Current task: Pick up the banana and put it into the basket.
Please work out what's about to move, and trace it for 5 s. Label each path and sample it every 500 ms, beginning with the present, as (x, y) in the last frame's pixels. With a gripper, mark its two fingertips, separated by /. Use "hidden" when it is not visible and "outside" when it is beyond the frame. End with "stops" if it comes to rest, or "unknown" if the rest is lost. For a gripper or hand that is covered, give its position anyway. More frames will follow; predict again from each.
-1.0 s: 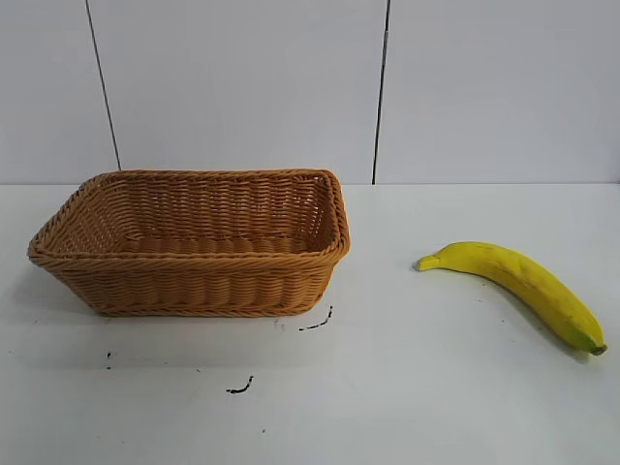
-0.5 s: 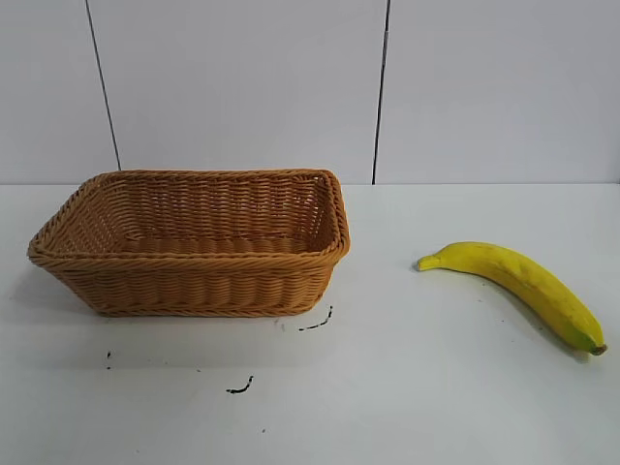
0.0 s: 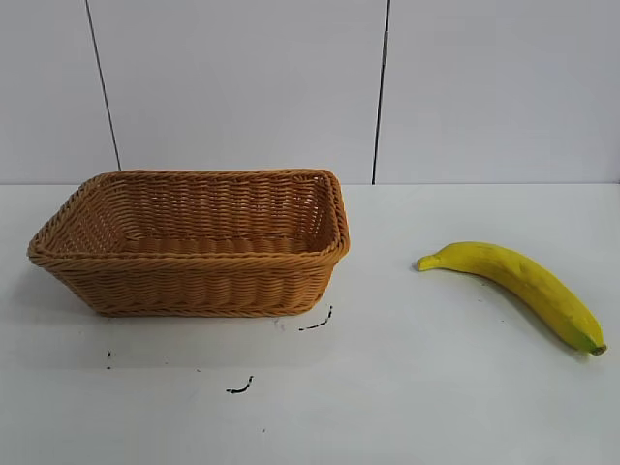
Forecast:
yellow banana: (523, 284) (523, 284) (523, 284) (523, 284) (523, 284) (523, 284) (523, 284) (523, 284) (529, 264) (537, 196) (456, 98)
robot's right gripper: outside outside (616, 133)/outside (550, 210)/(606, 203) (516, 234)/(566, 224) (501, 230)/(550, 222) (490, 268)/(538, 262) (492, 289)/(537, 283) (511, 292)/(532, 289) (529, 209)/(551, 206) (450, 110)/(470, 106)

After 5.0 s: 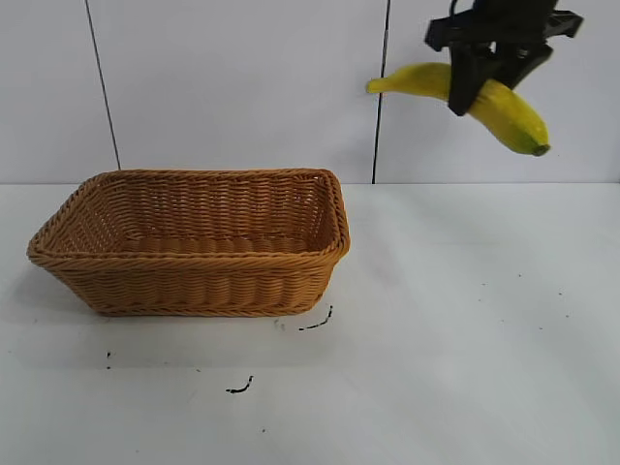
yellow banana: (469, 99) (307, 92) (213, 140) (205, 198) (218, 236) stops
robot's right gripper: (462, 112)/(482, 109) (300, 105)/(315, 96) (206, 149)/(216, 133) (206, 218)/(215, 202) (195, 228)/(220, 194) (232, 149)/(279, 136) (402, 137)/(449, 138) (491, 137)/(540, 140) (547, 170)/(610, 175) outside outside

